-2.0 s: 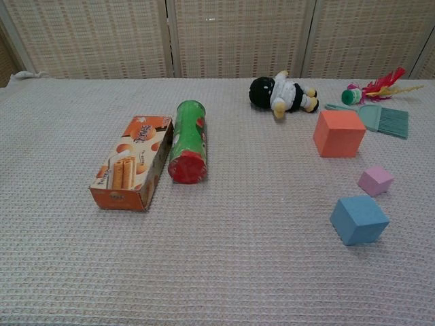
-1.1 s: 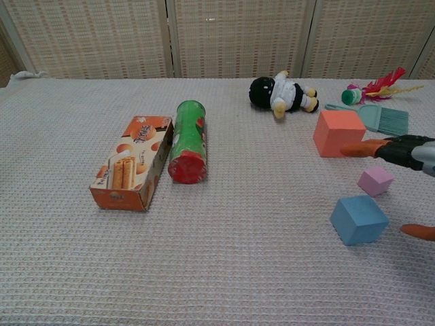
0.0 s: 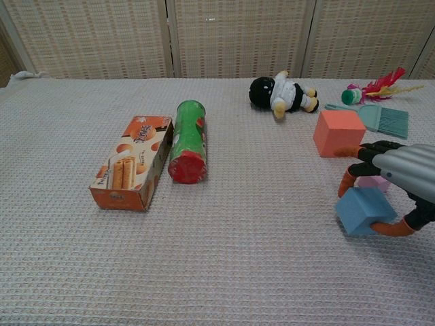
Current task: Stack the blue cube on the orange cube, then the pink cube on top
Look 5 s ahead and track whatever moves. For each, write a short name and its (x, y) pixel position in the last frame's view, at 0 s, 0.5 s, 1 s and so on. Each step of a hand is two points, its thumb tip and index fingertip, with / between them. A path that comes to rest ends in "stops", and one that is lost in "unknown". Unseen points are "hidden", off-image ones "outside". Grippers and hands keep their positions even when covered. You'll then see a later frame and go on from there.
blue cube: (366, 211) (364, 126) (364, 95) (352, 94) (348, 108) (351, 108) stops
five-fingered robot hand: (372, 226)/(341, 196) (369, 139)/(338, 114) (368, 105)/(345, 86) (354, 103)/(336, 84) (349, 116)/(332, 98) (353, 117)/(335, 99) (353, 117)/(336, 100) (352, 117)/(330, 89) (365, 111)/(329, 60) (421, 146)/(370, 95) (424, 172)/(378, 141)

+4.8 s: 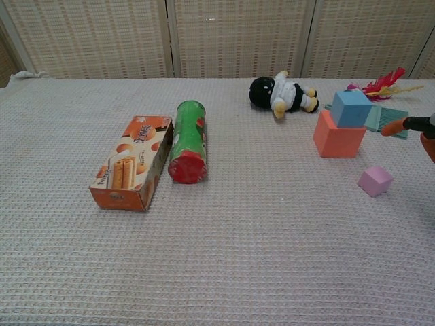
pink cube: (376, 181) (376, 181) (376, 181) (378, 180) (377, 163) (373, 115) (365, 74) (359, 71) (359, 81) (362, 84) (360, 87)
five-fingered robot hand: (434, 166)/(383, 132) (410, 182)/(371, 153) (392, 189)/(366, 167) (386, 187)/(369, 171) (385, 169)/(370, 153) (382, 119)/(368, 103) (370, 76)/(361, 61) (362, 71)/(355, 58) (362, 82)/(354, 69) (364, 85)/(357, 71) (362, 88)/(355, 75)

